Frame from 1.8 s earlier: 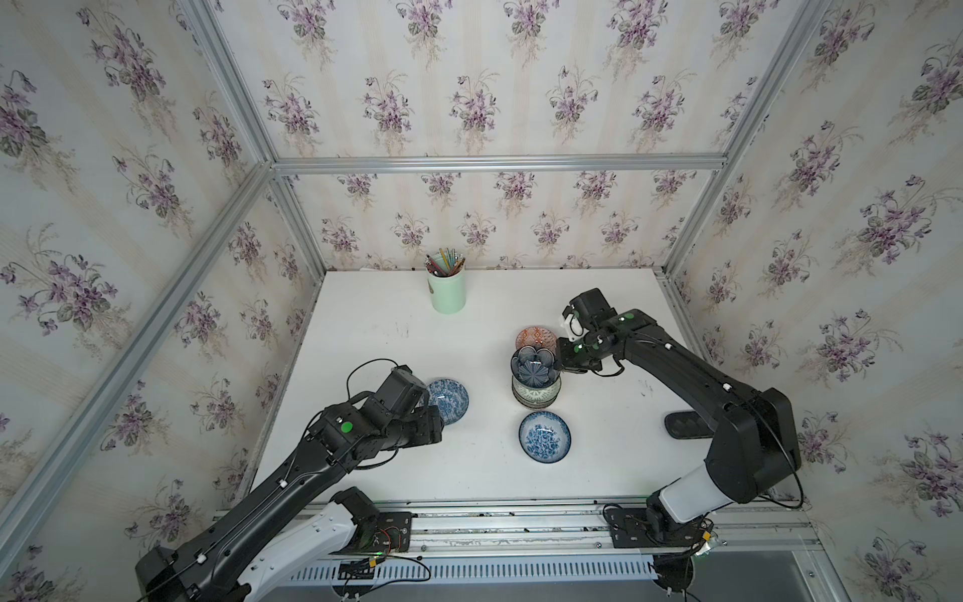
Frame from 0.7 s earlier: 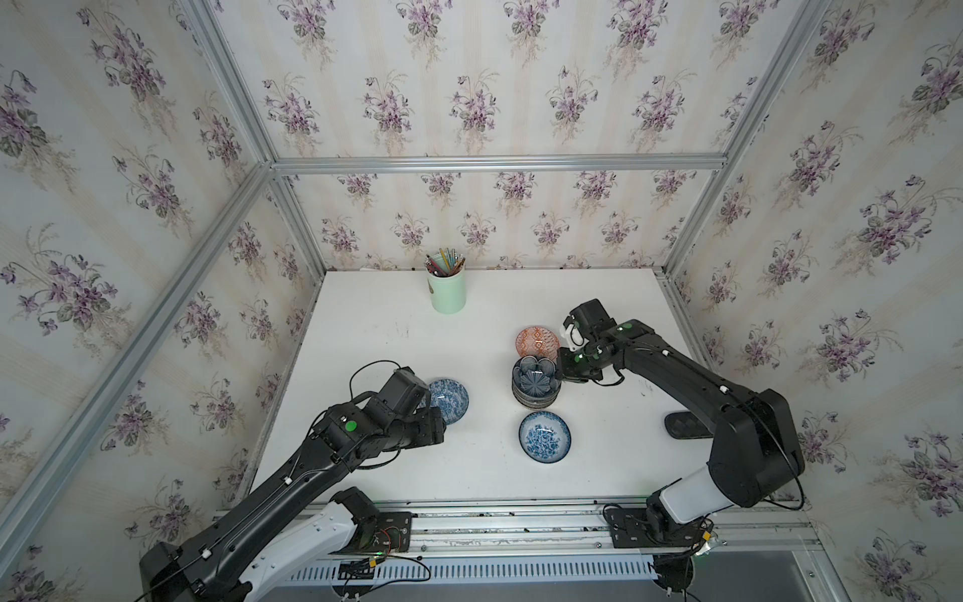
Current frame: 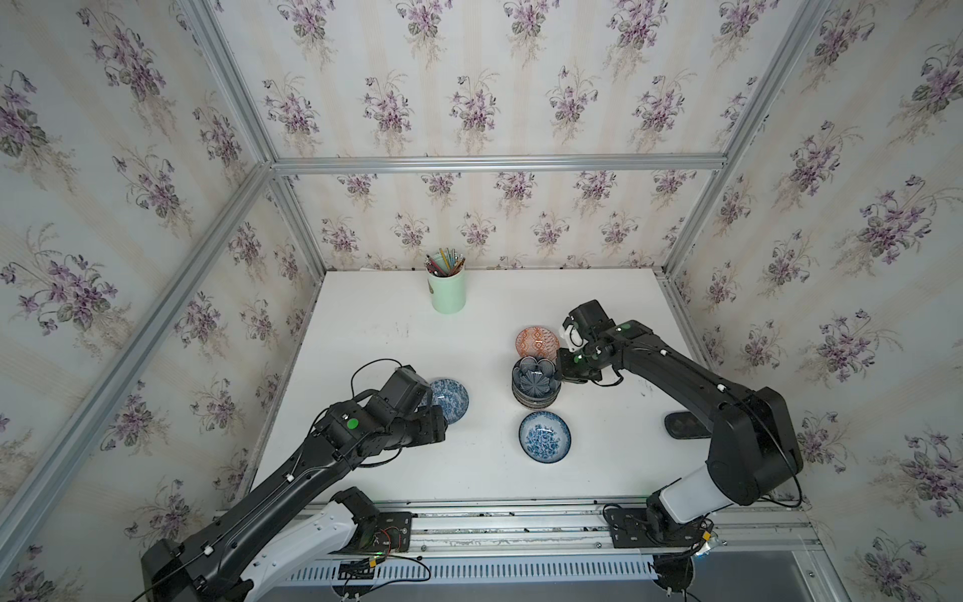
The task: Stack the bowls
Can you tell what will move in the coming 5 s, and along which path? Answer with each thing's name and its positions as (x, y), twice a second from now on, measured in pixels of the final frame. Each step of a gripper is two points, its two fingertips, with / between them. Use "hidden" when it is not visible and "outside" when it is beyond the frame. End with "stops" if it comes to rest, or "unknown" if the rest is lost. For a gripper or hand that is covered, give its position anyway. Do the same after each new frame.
robot's right gripper: (556, 377)/(558, 377) (556, 378)/(558, 378) (554, 377)/(558, 377) (553, 376)/(559, 377) (553, 365)/(560, 366) (558, 364)/(564, 365) (558, 368)/(563, 369) (556, 353)/(565, 355) (557, 343)/(566, 345) (558, 347)/(562, 348) (556, 340)/(558, 340)

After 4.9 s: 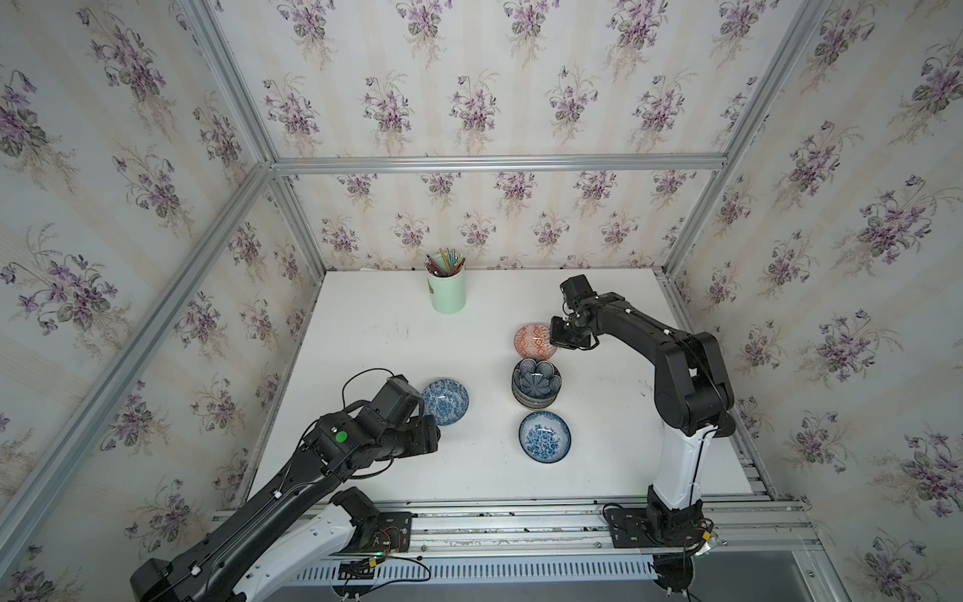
orange patterned bowl: (536, 342) (537, 334) (533, 337) (504, 380) (480, 414) (472, 416) (469, 419) (466, 422) (459, 416) (452, 407) (445, 398)
robot's left gripper: (407, 440)/(439, 434) (409, 432)/(441, 426) (417, 424)/(447, 419) (426, 420)/(451, 416) (438, 422)/(456, 419) (443, 422)/(452, 421) (443, 422)/(445, 422) (441, 422)/(442, 422) (432, 417)/(433, 417) (423, 408)/(425, 407) (423, 402)/(424, 402)
robot's right gripper: (555, 343)/(557, 343) (556, 314)/(558, 315) (555, 341)/(557, 342) (519, 396)/(521, 396) (500, 404)/(502, 403) (492, 406)/(494, 406) (490, 409)/(492, 408) (486, 409)/(490, 408) (480, 394)/(492, 391) (517, 376)/(529, 373) (536, 388)/(548, 386)

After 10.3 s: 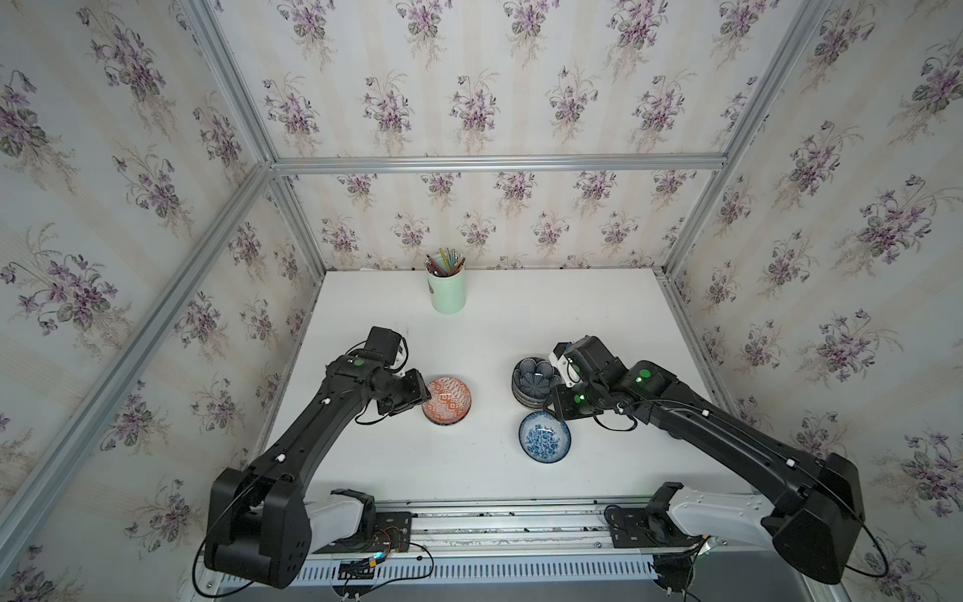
blue and white floral bowl: (545, 436) (545, 436) (545, 436) (543, 437) (541, 438) (540, 438) (540, 438) (536, 435) (525, 423) (507, 418) (489, 412)
robot's left gripper: (414, 404)/(430, 397) (413, 423)/(429, 415) (414, 428)/(430, 419) (414, 428)/(430, 420) (414, 428)/(430, 420) (415, 428)/(430, 420) (415, 428)/(431, 420) (416, 429)/(432, 420) (422, 420)/(437, 413) (440, 419)/(454, 416) (445, 418)/(456, 416)
robot's right gripper: (544, 408)/(556, 406) (558, 426)/(570, 425) (560, 427)/(570, 426) (561, 429)/(569, 429) (561, 429)/(570, 429) (561, 428)/(570, 427) (559, 433)/(567, 432) (558, 432)/(560, 432) (548, 418)/(550, 418) (512, 401)/(514, 400) (501, 400)/(503, 399)

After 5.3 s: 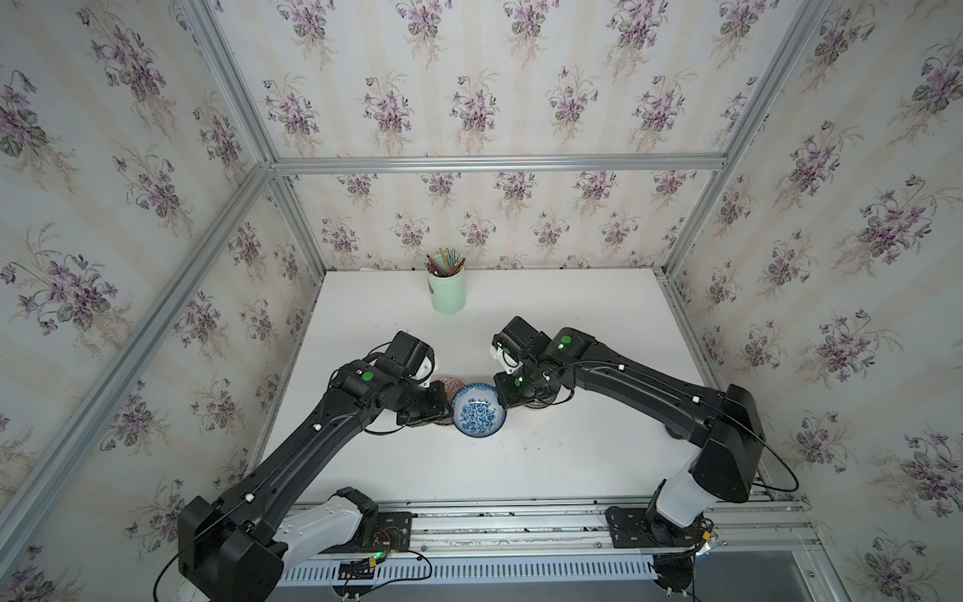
blue and white floral bowl: (479, 409) (476, 411) (472, 410) (463, 405) (447, 396) (438, 396) (433, 393) (432, 394) (435, 392) (442, 391) (445, 392)
robot's left gripper: (446, 416)/(453, 414) (448, 414)/(453, 412) (449, 414)/(449, 414) (441, 407)/(442, 407) (423, 400)/(424, 400) (415, 403)/(416, 403) (411, 402)/(413, 401) (408, 401)/(410, 401) (410, 402)/(411, 402) (423, 395)/(424, 395) (423, 400)/(424, 400)
robot's right gripper: (500, 401)/(502, 401) (498, 403)/(500, 403) (494, 403)/(496, 402) (480, 394)/(496, 389) (509, 381)/(525, 377) (517, 394)/(534, 391) stops

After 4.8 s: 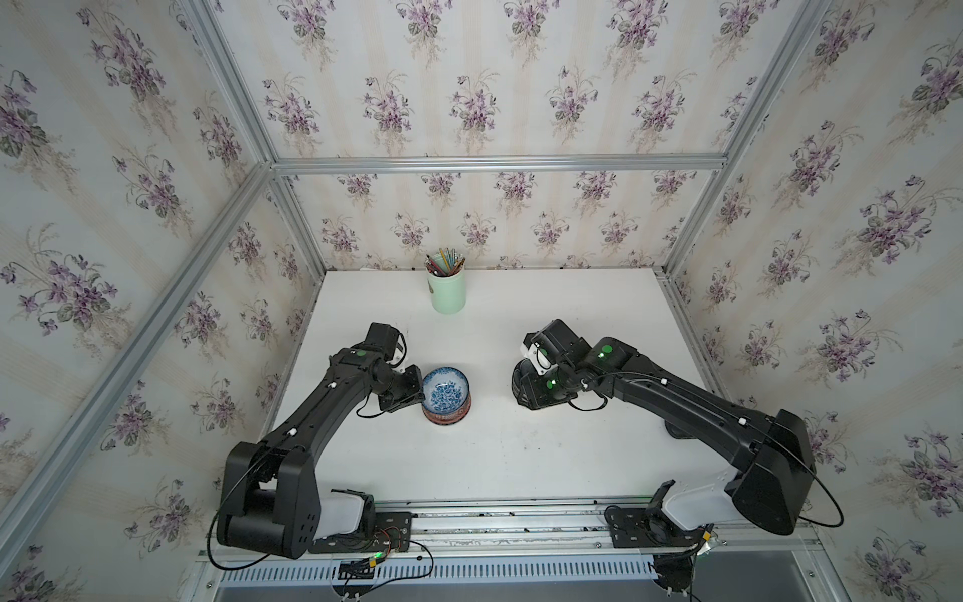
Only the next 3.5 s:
robot's left gripper: (423, 399)/(424, 398) (422, 402)/(423, 401) (420, 404)/(425, 401) (410, 400)/(426, 393) (357, 398)/(394, 382) (350, 383)/(386, 374) (358, 351)/(392, 348) (357, 351)/(393, 348)
robot's right gripper: (519, 401)/(535, 397) (520, 402)/(536, 398) (520, 403)/(536, 400) (525, 388)/(541, 385) (581, 360)/(622, 361) (629, 359)/(668, 369) (623, 342)/(660, 350) (621, 342)/(659, 350)

